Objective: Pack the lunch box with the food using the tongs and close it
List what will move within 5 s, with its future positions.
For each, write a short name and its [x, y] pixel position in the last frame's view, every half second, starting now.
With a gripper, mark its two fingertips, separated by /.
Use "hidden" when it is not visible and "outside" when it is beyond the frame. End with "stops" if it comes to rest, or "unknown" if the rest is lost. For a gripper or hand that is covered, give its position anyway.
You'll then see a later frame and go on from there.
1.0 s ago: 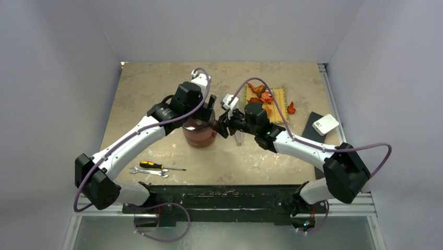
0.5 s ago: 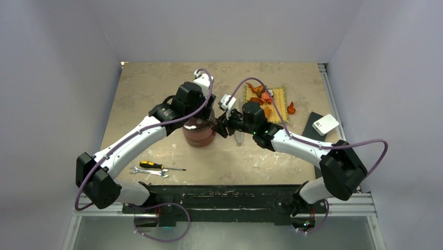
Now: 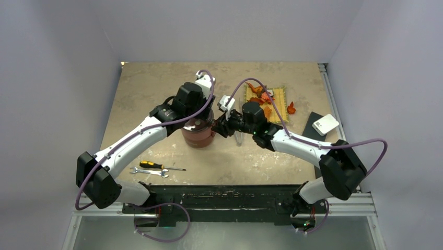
robot's left gripper: [197, 104]/[208, 109] [202, 105]/[208, 108] [203, 107]/[209, 109] [202, 106]/[210, 110] [181, 104]/[202, 110] [163, 120]/[185, 118] [173, 127]/[192, 124] [177, 122]/[193, 119] [177, 116]/[192, 114] [178, 115]/[193, 113] [166, 114]/[188, 114]
robot's right gripper: [212, 128]/[215, 122] [211, 128]/[214, 122] [209, 129]/[212, 123] [209, 131]/[212, 124] [209, 131]/[212, 124] [209, 131]/[212, 124] [209, 131]/[212, 125] [207, 129]/[210, 123] [203, 124]/[207, 118] [205, 126]/[212, 119] [221, 123]/[237, 113]

